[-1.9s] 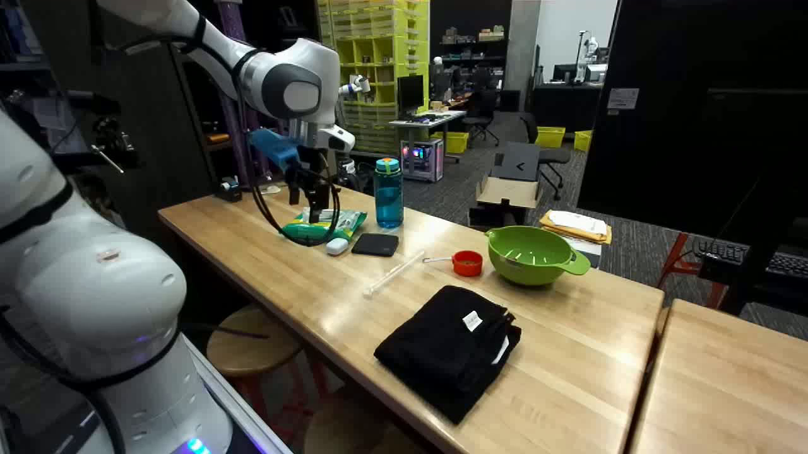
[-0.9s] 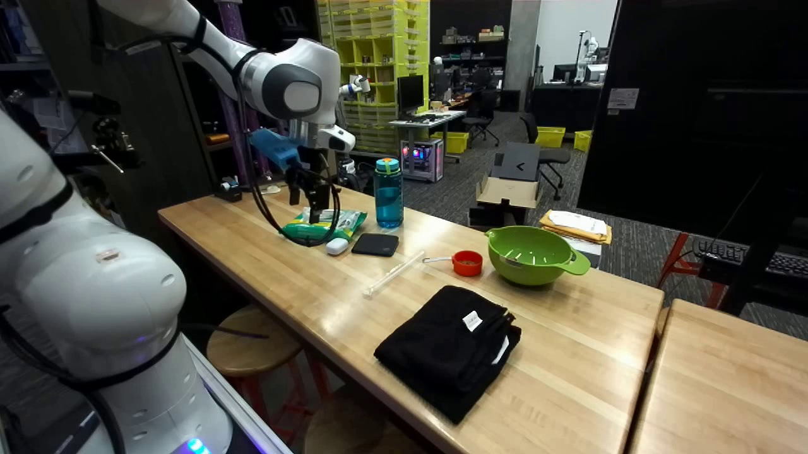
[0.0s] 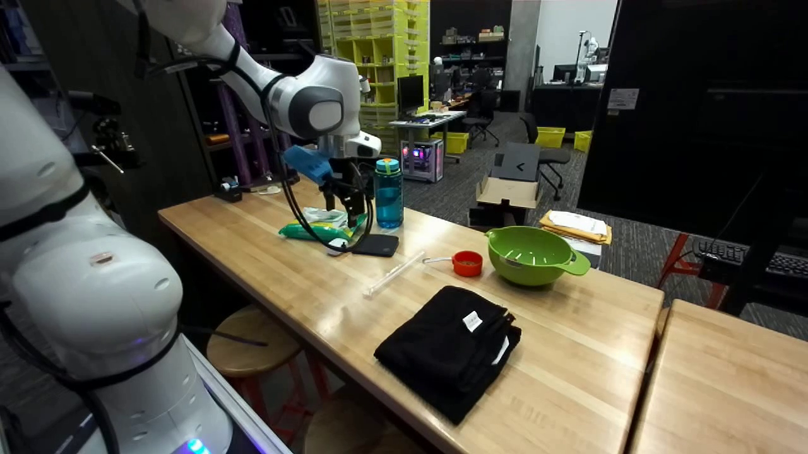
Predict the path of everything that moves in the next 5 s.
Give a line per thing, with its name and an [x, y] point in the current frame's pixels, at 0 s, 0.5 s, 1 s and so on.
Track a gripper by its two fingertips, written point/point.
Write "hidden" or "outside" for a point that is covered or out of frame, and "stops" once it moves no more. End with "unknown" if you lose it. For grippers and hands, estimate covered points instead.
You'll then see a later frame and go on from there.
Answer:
gripper: [352, 226]/[332, 211] [373, 234]/[352, 219] [371, 234]/[348, 220] [354, 231]/[331, 217] [356, 226]/[328, 215] [354, 223]/[324, 214] [345, 222]/[315, 213] [345, 222]/[315, 213] [345, 222]/[315, 213] [348, 224]/[317, 216] [356, 226]/[325, 222]

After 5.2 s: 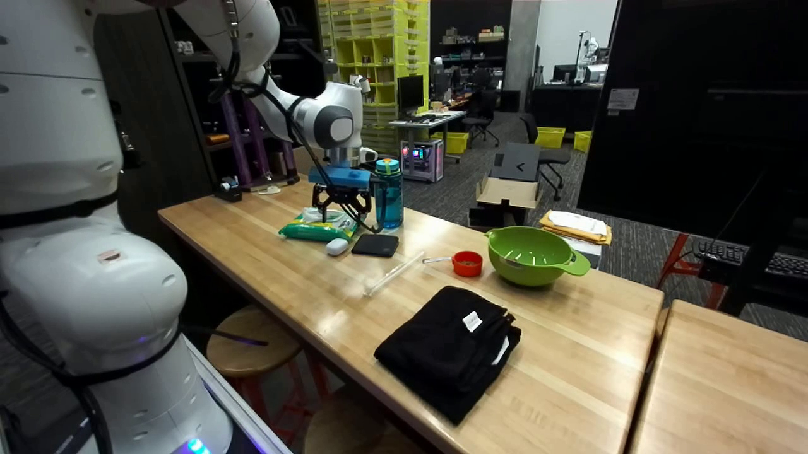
gripper: [359, 225]/[327, 222] [363, 218]/[333, 217] [362, 212]/[334, 211] [363, 212]/[334, 210] [361, 213]/[333, 211] [348, 213]/[320, 211] [337, 215]/[309, 212] [336, 215]/[309, 213] [343, 211]/[315, 210] [340, 209]/[313, 208] [337, 201]/[310, 202]

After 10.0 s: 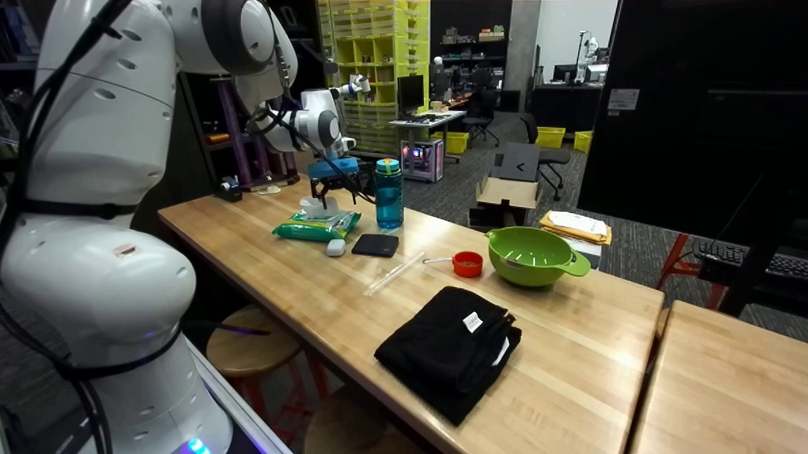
gripper: [355, 203]/[328, 207] [361, 199]/[335, 205] [363, 199]/[337, 205] [364, 199]/[339, 205] [361, 194]/[336, 200] [354, 192]/[328, 198] [344, 194]/[317, 198] [341, 191]/[315, 195] [338, 185]/[312, 189] [328, 187]/[301, 189] [321, 194]/[293, 194]

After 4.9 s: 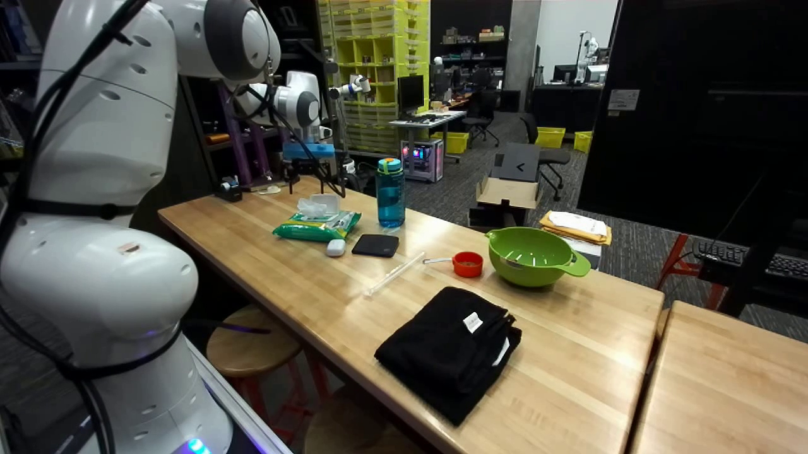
gripper: [322, 192]/[294, 192] [322, 197]/[294, 196] [317, 202]/[288, 200] [315, 206]/[288, 204] [316, 205]/[289, 204] [310, 207]/[296, 207] [303, 207]/[303, 207] [308, 207]/[299, 207] [318, 202]/[295, 202] stops

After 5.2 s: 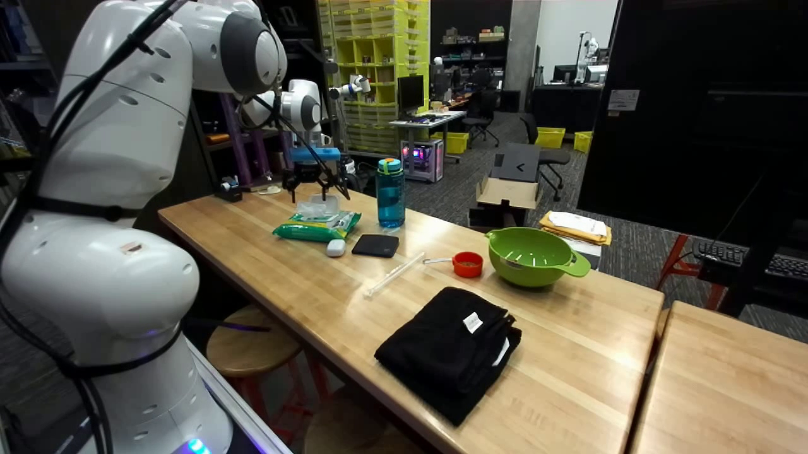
gripper: [324, 199]/[296, 201] [322, 199]/[294, 200] [320, 199]/[293, 200] [320, 199]/[293, 200] [318, 202]/[291, 203] [312, 204]/[287, 206] [311, 204]/[289, 206] [313, 205]/[285, 207] [312, 210]/[288, 213] [306, 214]/[297, 215] [303, 215]/[300, 215]

